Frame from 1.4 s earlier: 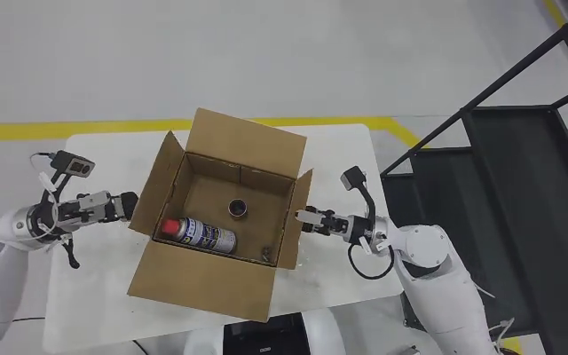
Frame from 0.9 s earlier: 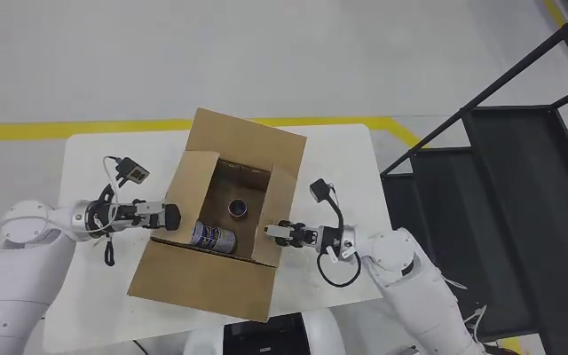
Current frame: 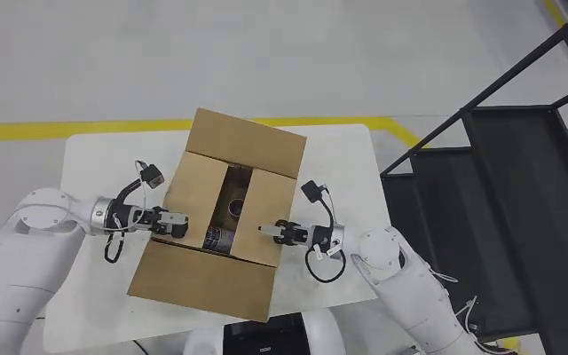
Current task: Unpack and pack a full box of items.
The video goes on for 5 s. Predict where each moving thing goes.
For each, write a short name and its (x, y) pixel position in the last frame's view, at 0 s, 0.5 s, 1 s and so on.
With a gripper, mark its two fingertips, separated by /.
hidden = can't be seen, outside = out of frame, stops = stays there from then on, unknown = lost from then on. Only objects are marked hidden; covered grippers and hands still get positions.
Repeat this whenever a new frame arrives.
brown cardboard box: (225, 213) (225, 213) (225, 213) (224, 212) (221, 206) (219, 197) (217, 196) (215, 195) (213, 195) stops
clear tape strip: (297, 248) (297, 248) (297, 248) (297, 248) (295, 245) (292, 238) (291, 236) stops
robot's left gripper: (187, 227)/(184, 218) (176, 207)/(155, 199) (154, 206)/(125, 200) (151, 207)/(120, 202) (146, 208)/(114, 203) (148, 207)/(115, 203) (159, 208)/(130, 202) (166, 207)/(141, 198) (157, 205)/(130, 197) (136, 195)/(96, 194) (142, 201)/(101, 201)
robot's right gripper: (260, 229)/(276, 231) (271, 231)/(284, 229) (287, 270)/(302, 266) (258, 298)/(273, 293) (262, 272)/(269, 279) (269, 227)/(269, 248) (267, 248)/(269, 264) (265, 267)/(267, 277) (270, 215)/(266, 236) (265, 207)/(265, 227) (262, 196)/(266, 216)

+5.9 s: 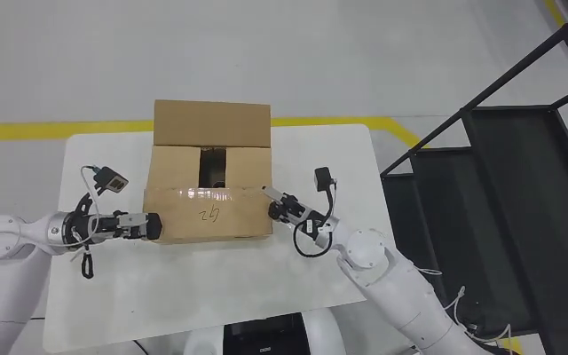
robot's left gripper: (165, 226)/(144, 218) (160, 216)/(147, 211) (159, 215)/(146, 210) (159, 215)/(146, 210) (159, 215)/(146, 210) (159, 215)/(146, 210) (159, 215)/(146, 210) (159, 215)/(146, 210) (159, 215)/(146, 210) (159, 215)/(146, 210) (162, 205)/(144, 202)
robot's right gripper: (264, 188)/(272, 207) (285, 165)/(288, 186) (279, 176)/(286, 191) (279, 176)/(286, 191) (281, 152)/(284, 170) (270, 123)/(279, 137) (256, 111)/(264, 127) (260, 116)/(260, 130) (252, 157)/(254, 166) (250, 163)/(252, 173) (251, 162)/(252, 171)

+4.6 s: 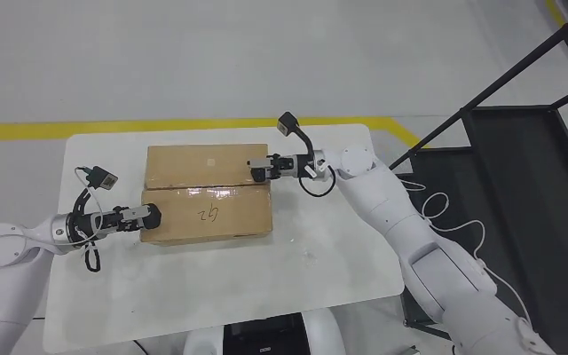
robot's left gripper: (159, 215)/(146, 210) (160, 201)/(141, 198) (164, 192)/(152, 183) (160, 194)/(150, 182) stops
robot's right gripper: (250, 162)/(252, 172) (250, 163)/(252, 172) (252, 163)/(254, 172) (264, 155)/(257, 168) (290, 202)/(296, 213) (293, 252)/(314, 252) (298, 260)/(328, 260) (293, 253)/(320, 231) (306, 259)/(327, 222) (306, 259)/(327, 222) (309, 283)/(328, 241)

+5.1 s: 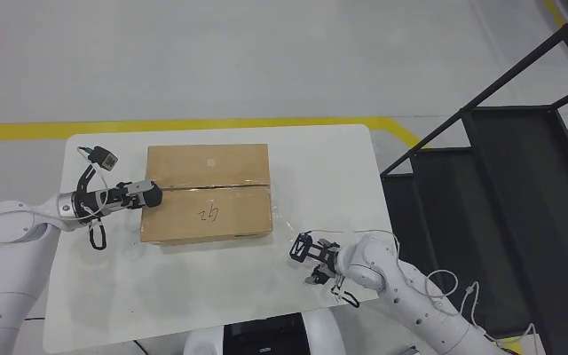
clear tape strip: (289, 233) (289, 233) (289, 233) (289, 232) (289, 231) (288, 229) (287, 229) (287, 229) (294, 227) (307, 224) (319, 220)
robot's right gripper: (305, 285)/(324, 243) (302, 286)/(321, 243) (305, 269)/(315, 249) (303, 260)/(310, 248) (309, 251)/(309, 250) (294, 275)/(314, 238) (293, 266)/(308, 242) (299, 256)/(309, 242) (303, 250)/(303, 250) (322, 228)/(322, 227) (327, 228)/(327, 227)

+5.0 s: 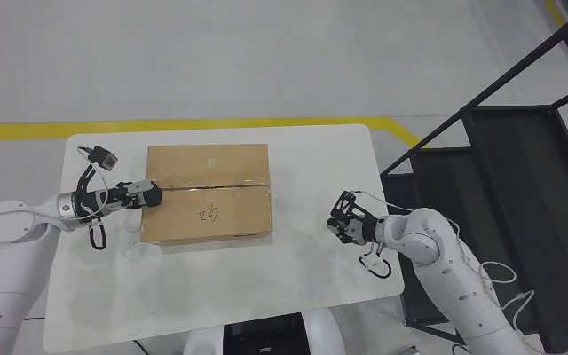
brown cardboard box: (208, 193) (208, 193) (208, 193) (208, 193) (208, 193) (208, 193) (208, 193) (208, 193) (208, 193) (215, 194) (228, 196)
clear tape strip: (319, 220) (319, 214) (319, 208) (320, 207) (322, 210) (323, 208) (331, 201) (323, 186) (296, 171) (286, 162) (291, 157)
robot's left gripper: (160, 194)/(150, 183) (160, 194)/(150, 183) (160, 194)/(150, 183) (160, 194)/(150, 183) (160, 194)/(150, 183) (160, 194)/(150, 183) (160, 194)/(150, 183) (160, 194)/(150, 183) (159, 193)/(150, 181) (122, 179)/(107, 167) (150, 181)/(146, 168)
robot's right gripper: (327, 228)/(327, 227) (354, 228)/(354, 228) (350, 220)/(350, 220) (342, 223)/(342, 222) (324, 243)/(340, 208) (321, 237)/(343, 202) (339, 212)/(346, 203) (333, 180)/(333, 179) (288, 164)/(288, 164) (280, 158)/(281, 158) (288, 155)/(289, 155)

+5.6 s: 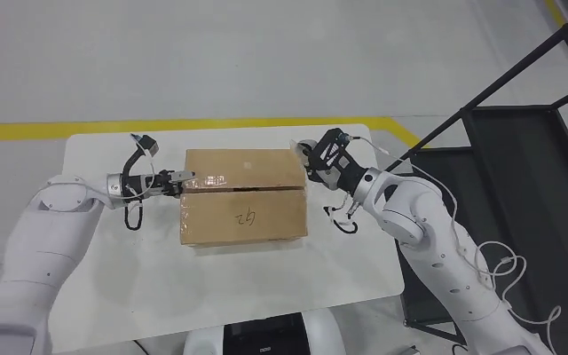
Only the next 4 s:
brown cardboard box: (244, 197) (272, 200) (290, 203) stops
clear tape strip: (297, 151) (293, 151) (293, 156) (289, 161) (272, 160) (255, 159) (244, 172) (239, 184) (234, 190)
robot's left gripper: (192, 186)/(192, 174) (221, 187)/(224, 176) (236, 185)/(238, 173) (234, 184)/(236, 172) (234, 184)/(236, 172) (234, 184)/(236, 172) (224, 171)/(224, 158) (204, 167)/(202, 155) (208, 171)/(207, 160)
robot's right gripper: (294, 150)/(295, 149) (291, 150)/(291, 150) (290, 157)/(290, 157) (291, 160)/(292, 160) (273, 150)/(274, 150) (244, 150)/(244, 149) (242, 175)/(242, 175) (238, 177)/(238, 176) (235, 184)/(235, 184)

